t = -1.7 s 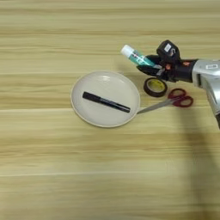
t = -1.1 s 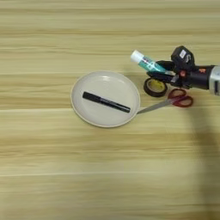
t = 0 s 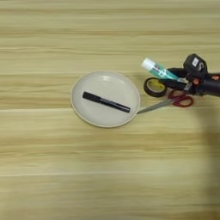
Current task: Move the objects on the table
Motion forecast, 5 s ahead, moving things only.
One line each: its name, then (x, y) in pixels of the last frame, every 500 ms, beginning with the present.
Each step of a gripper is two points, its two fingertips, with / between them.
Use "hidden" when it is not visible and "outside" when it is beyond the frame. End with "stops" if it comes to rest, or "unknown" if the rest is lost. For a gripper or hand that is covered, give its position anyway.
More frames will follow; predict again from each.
green and white glue stick: (164, 74) (166, 79) (168, 86) (174, 96) (178, 106) (178, 115) (174, 119) stops
black robot gripper: (158, 80)/(165, 70) (160, 87)/(166, 76) (163, 93)/(169, 82) (169, 104)/(174, 92) (174, 114)/(179, 102) (173, 123)/(177, 110) (171, 127)/(175, 114) (170, 127)/(175, 108) (167, 125)/(173, 99) (161, 115)/(169, 85) (152, 103)/(160, 73)

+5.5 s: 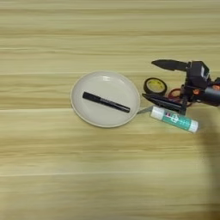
black robot gripper: (142, 94)/(151, 62) (130, 95)/(140, 63) (120, 98)/(130, 67) (110, 101)/(120, 70) (103, 106)/(112, 75) (100, 110)/(109, 81) (99, 113)/(109, 85) (98, 115)/(108, 89) (98, 112)/(105, 92) (99, 109)/(103, 96) (99, 107)/(102, 97)

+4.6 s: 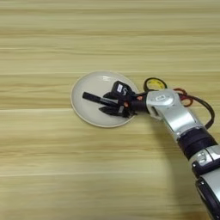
black marker: (106, 102) (106, 102) (106, 99) (112, 84) (126, 67) (143, 59) (159, 59) (167, 65) (179, 70) (188, 79) (189, 86)
black robot gripper: (99, 109)/(103, 96) (99, 106)/(102, 97) (100, 102)/(103, 95) (107, 85)/(109, 79) (120, 68)/(124, 62) (138, 60)/(142, 54) (154, 60)/(158, 54) (162, 65)/(166, 60) (174, 70)/(178, 65) (182, 78)/(187, 73) (183, 85)/(188, 81)

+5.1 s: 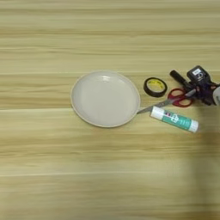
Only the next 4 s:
green and white glue stick: (174, 120) (174, 120) (174, 120) (174, 120) (174, 124) (173, 126) (173, 128) stops
red-handled scissors: (167, 101) (167, 101) (166, 102) (164, 102) (161, 104) stops
black robot gripper: (183, 87)/(188, 82) (184, 87)/(188, 82) (182, 87)/(190, 81) (176, 86)/(192, 74) (163, 77)/(184, 60) (145, 59)/(167, 39) (127, 40)/(150, 19) (113, 55)/(133, 31) (97, 85)/(112, 60)

